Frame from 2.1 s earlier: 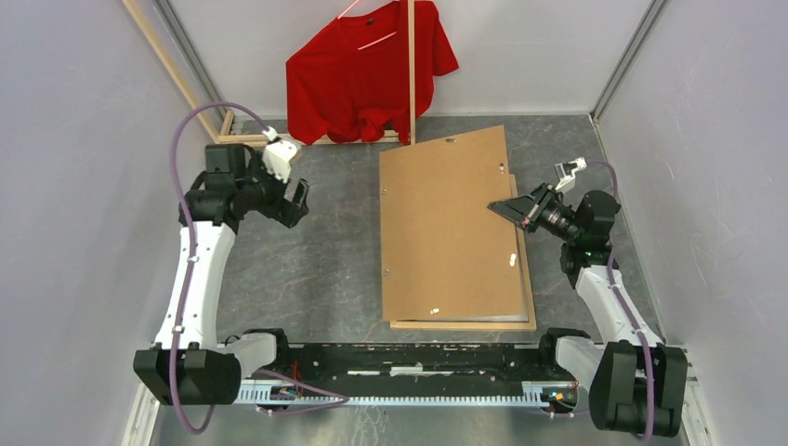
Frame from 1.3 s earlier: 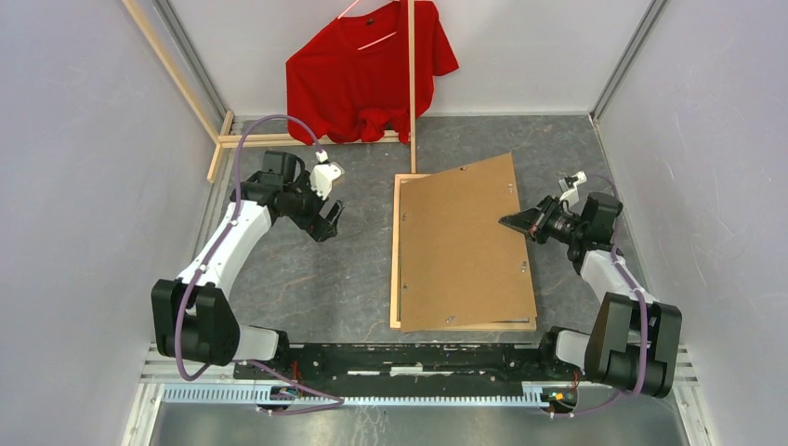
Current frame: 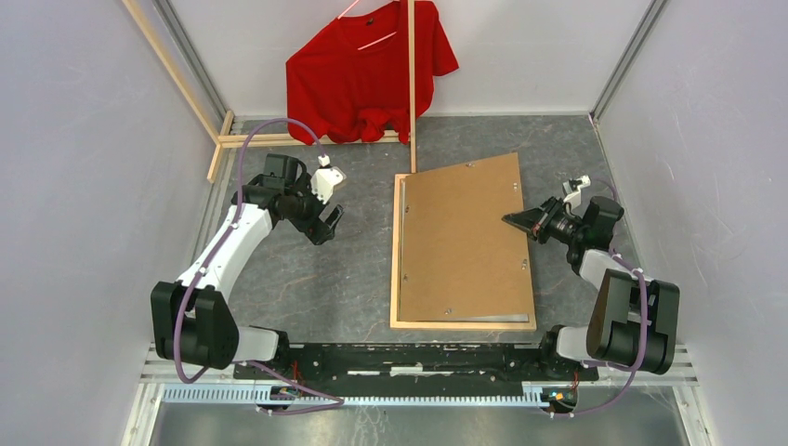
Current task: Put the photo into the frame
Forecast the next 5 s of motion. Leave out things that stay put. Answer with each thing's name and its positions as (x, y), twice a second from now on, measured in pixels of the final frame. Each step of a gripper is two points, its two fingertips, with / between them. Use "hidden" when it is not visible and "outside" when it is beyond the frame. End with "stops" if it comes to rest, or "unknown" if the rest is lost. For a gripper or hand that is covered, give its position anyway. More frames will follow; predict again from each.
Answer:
brown backing board: (464, 241) (464, 244) (460, 244) (457, 245) (448, 250) stops
robot's left gripper: (312, 213)/(333, 235) (311, 212)/(332, 234) (311, 212)/(332, 235) (312, 212)/(333, 235) (311, 212)/(332, 235) (310, 215)/(332, 238) (312, 218)/(333, 240) (346, 230)/(361, 251) (369, 246)/(379, 256) (379, 253)/(382, 255) (379, 254)/(381, 255)
robot's right gripper: (505, 218)/(505, 218) (503, 221)/(503, 221) (498, 222)/(498, 222) (496, 222)/(496, 223) (478, 228)/(488, 237) (479, 230)/(505, 239) (486, 219)/(514, 227) (471, 228)/(488, 233) (429, 258)/(440, 256) (402, 278)/(412, 275) (391, 282)/(398, 279)

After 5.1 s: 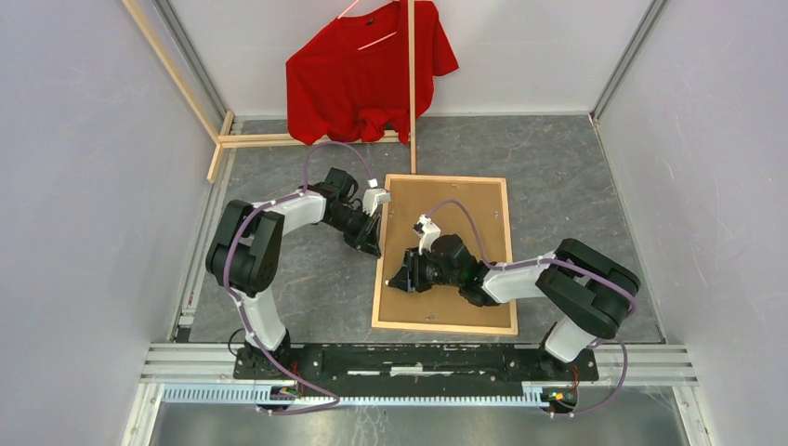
robot's right gripper: (389, 283)/(396, 280) (386, 283)/(391, 281) (383, 282)/(387, 281) (382, 281)/(385, 280) (381, 280)/(384, 279) (380, 270)/(384, 268) (384, 278)/(390, 277) (381, 281)/(390, 279) stops

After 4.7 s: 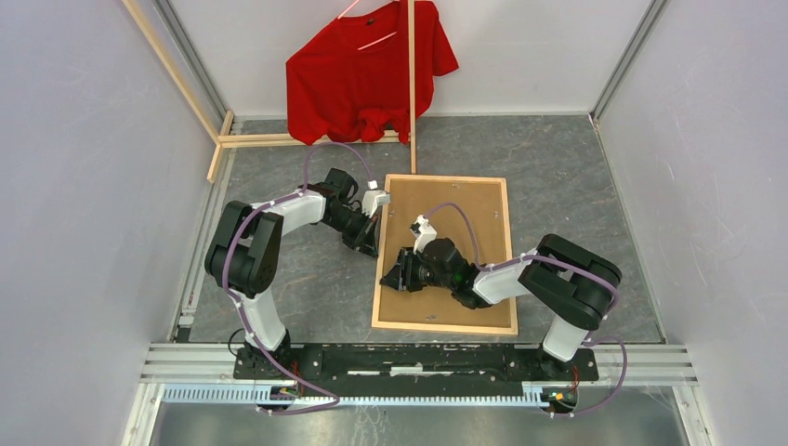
robot's left gripper: (378, 257)/(378, 257) (378, 257)/(378, 257) (377, 257)/(377, 257) (374, 224)/(377, 226) (381, 230)/(382, 230) stops
robot's right gripper: (381, 281)/(389, 280) (378, 281)/(385, 280) (376, 280)/(384, 279) (398, 223)/(409, 224) (389, 215)/(398, 216) stops

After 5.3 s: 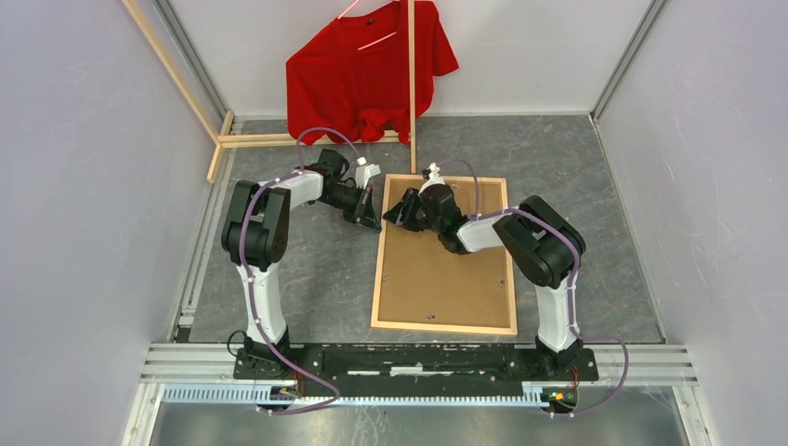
robot's left gripper: (381, 230)/(381, 230) (381, 230)/(381, 230) (381, 230)/(381, 230) (380, 231)/(380, 231) (373, 257)/(373, 257) (375, 269)/(375, 269) (377, 223)/(379, 224) (380, 230)/(381, 230) stops
robot's right gripper: (386, 215)/(394, 217) (385, 213)/(393, 215) (384, 211)/(392, 213) (382, 209)/(396, 212) (499, 179)/(526, 192) (484, 211)/(510, 221) (417, 208)/(438, 209) (386, 216)/(404, 216) (379, 213)/(396, 214) stops

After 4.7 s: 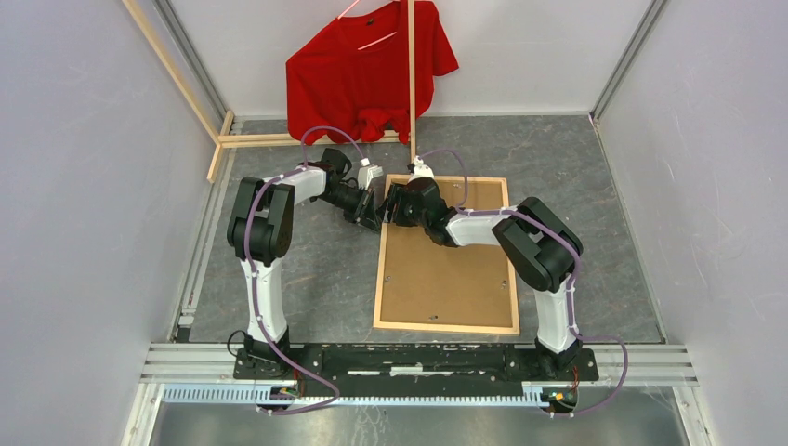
brown backing board: (446, 254) (446, 254) (446, 254) (446, 254) (451, 253) (452, 259) (426, 263) (417, 264) stops
wooden picture frame: (446, 254) (446, 254) (446, 254) (446, 254) (451, 253) (452, 259) (426, 263) (417, 264) stops
robot's left gripper: (380, 231)/(381, 231) (380, 232)/(381, 233) (381, 233)/(381, 233) (380, 235)/(380, 235) (382, 262)/(383, 262) (390, 290)/(390, 292) (370, 319)/(370, 321) (367, 321)/(367, 324) (369, 214)/(373, 225) (332, 193)/(339, 200) (337, 199)/(343, 204)
robot's right gripper: (378, 212)/(394, 213) (378, 211)/(394, 212) (378, 209)/(393, 212) (389, 206)/(410, 210) (495, 186)/(523, 199) (477, 203)/(505, 212) (426, 203)/(454, 204) (412, 200)/(441, 200) (445, 205)/(477, 208) (478, 281)/(509, 291) (484, 292)/(508, 300)

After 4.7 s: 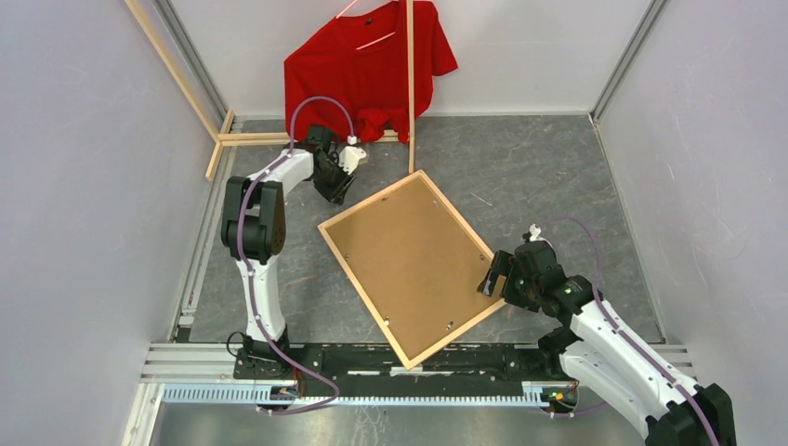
brown backing board: (417, 264) (417, 264) (417, 264) (420, 264) (437, 266) (437, 272) (428, 279) stops
wooden picture frame: (417, 264) (417, 264) (417, 264) (420, 264) (437, 266) (437, 272) (428, 279) stops
robot's left gripper: (335, 196)/(342, 203) (340, 204)/(345, 209) (342, 205)/(347, 211) (344, 209)/(347, 214) (350, 236)/(352, 241) (343, 261)/(343, 264) (321, 287)/(322, 292) (324, 260)/(328, 268) (332, 262)/(335, 269) (325, 255)/(329, 261) (321, 246)/(326, 253)
robot's right gripper: (478, 290)/(508, 300) (482, 291)/(509, 301) (483, 298)/(509, 310) (497, 298)/(507, 303) (502, 293)/(504, 294) (494, 291)/(507, 296) (465, 242)/(483, 246) (453, 236)/(468, 239) (436, 208)/(448, 210) (445, 203)/(469, 205) (506, 263)/(531, 268)

